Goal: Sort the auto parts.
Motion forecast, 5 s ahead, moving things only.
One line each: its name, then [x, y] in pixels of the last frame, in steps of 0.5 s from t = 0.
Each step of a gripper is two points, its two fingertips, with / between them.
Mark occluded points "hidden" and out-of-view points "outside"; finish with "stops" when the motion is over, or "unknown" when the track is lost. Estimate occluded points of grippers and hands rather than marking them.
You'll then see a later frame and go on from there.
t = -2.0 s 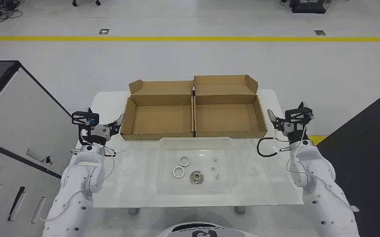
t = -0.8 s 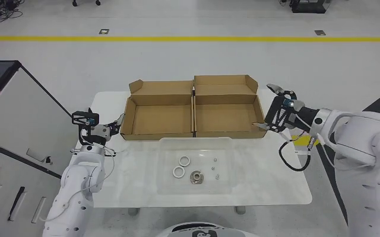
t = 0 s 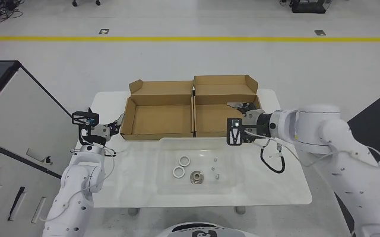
robot's right gripper: [230, 143]/[231, 100] [225, 165]/[223, 124] [227, 178]/[221, 139] [224, 182]/[217, 145] [223, 186]/[215, 150] [223, 185]/[215, 149] [223, 187]/[214, 151] [220, 183]/[213, 160] [218, 180]/[214, 165] [219, 180]/[216, 166] [219, 177]/[218, 171]

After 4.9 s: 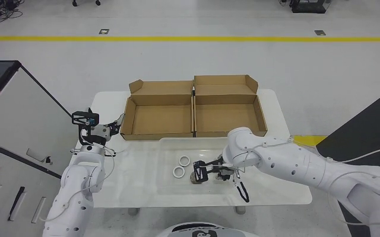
white bolt: [217, 177] [215, 174] [213, 162] [212, 149] [208, 134] [208, 123] [221, 112] [268, 91] [258, 86] [262, 85] [277, 80]
robot's right gripper: [220, 179]/[217, 169] [217, 172]/[216, 171] [218, 166]/[218, 166] [216, 144]/[216, 143] [206, 136]/[205, 136] [209, 119]/[209, 119] [212, 115]/[212, 115] [257, 94]/[256, 93] [257, 85]/[256, 85] [238, 92]/[237, 92] [281, 78]/[280, 78]

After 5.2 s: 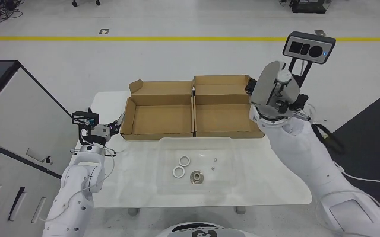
white bolt: [283, 78] [227, 96] [259, 89] [267, 91] [258, 90] [241, 89] [230, 89] [221, 88] hidden hidden hidden
robot's right gripper: [272, 81]/[271, 80] [225, 98]/[224, 97] [252, 91]/[252, 91] [259, 93]/[258, 93] [259, 93]/[258, 93] [231, 95]/[231, 95] [225, 81]/[225, 81] [224, 89]/[224, 88] [227, 97]/[227, 97] [240, 108]/[240, 108] [247, 112]/[247, 112]

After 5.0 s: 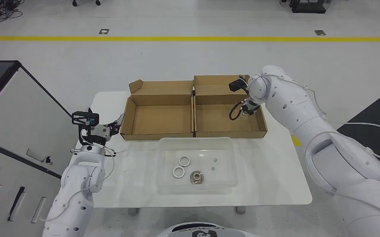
robot's right gripper: [247, 112]/[247, 112] [247, 112]/[247, 112] [248, 116]/[248, 116] [248, 119]/[248, 119] [237, 117]/[260, 111] [227, 110]/[250, 93] [218, 141]/[233, 112] [216, 162]/[223, 128] [215, 166]/[222, 131] [211, 178]/[216, 143] [209, 177]/[213, 157]

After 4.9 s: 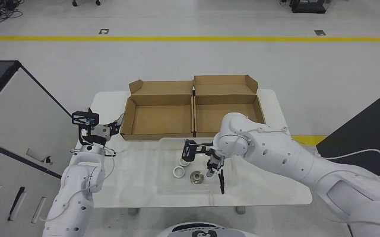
silver bolt: hidden hidden hidden hidden hidden [208, 164] [214, 142] [220, 120] [224, 102] [234, 101] [262, 88]
robot's right gripper: [209, 178]/[213, 153] [210, 175]/[213, 162] [213, 173]/[215, 163] [214, 172]/[216, 164] [213, 165]/[214, 165] [211, 163]/[211, 162] [209, 148]/[209, 148] [202, 127]/[202, 127] [232, 103]/[231, 103] [223, 107]/[222, 107] [263, 95]/[262, 95]

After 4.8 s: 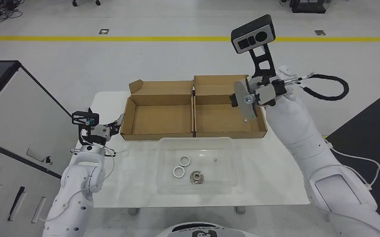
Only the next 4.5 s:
silver bolt: [249, 99] [282, 72] [206, 73] [215, 73] [223, 72] [230, 71] [227, 72] [224, 75] [219, 82] [214, 88]
robot's right gripper: [247, 103]/[246, 104] [277, 79]/[276, 79] [206, 79]/[205, 80] [261, 68]/[260, 68] [230, 75]/[229, 76] [229, 78]/[228, 78] [229, 78]/[228, 78] [230, 78]/[229, 78] [218, 73]/[218, 73] [217, 90]/[217, 90]

